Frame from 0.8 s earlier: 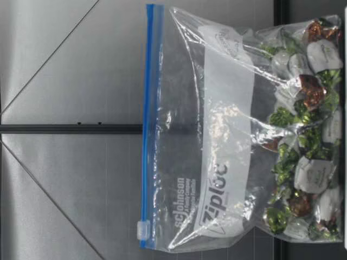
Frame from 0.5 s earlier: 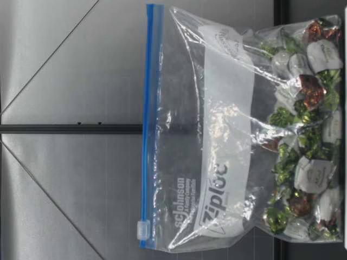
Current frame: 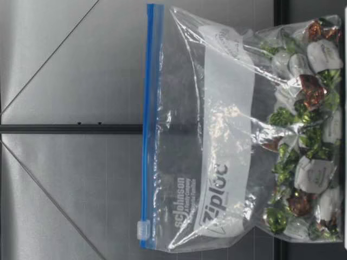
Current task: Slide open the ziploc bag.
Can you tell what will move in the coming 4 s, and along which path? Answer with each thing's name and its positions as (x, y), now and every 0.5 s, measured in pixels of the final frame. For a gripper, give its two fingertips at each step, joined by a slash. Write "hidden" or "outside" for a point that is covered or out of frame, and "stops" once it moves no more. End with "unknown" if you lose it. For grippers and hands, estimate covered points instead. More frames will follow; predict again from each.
robot's right gripper: outside outside (26, 179)/(61, 165) (82, 232)/(108, 210) (120, 245)/(140, 220) (136, 238)/(147, 224) (145, 219)/(146, 217) (143, 192)/(144, 191) (162, 134)/(163, 135)

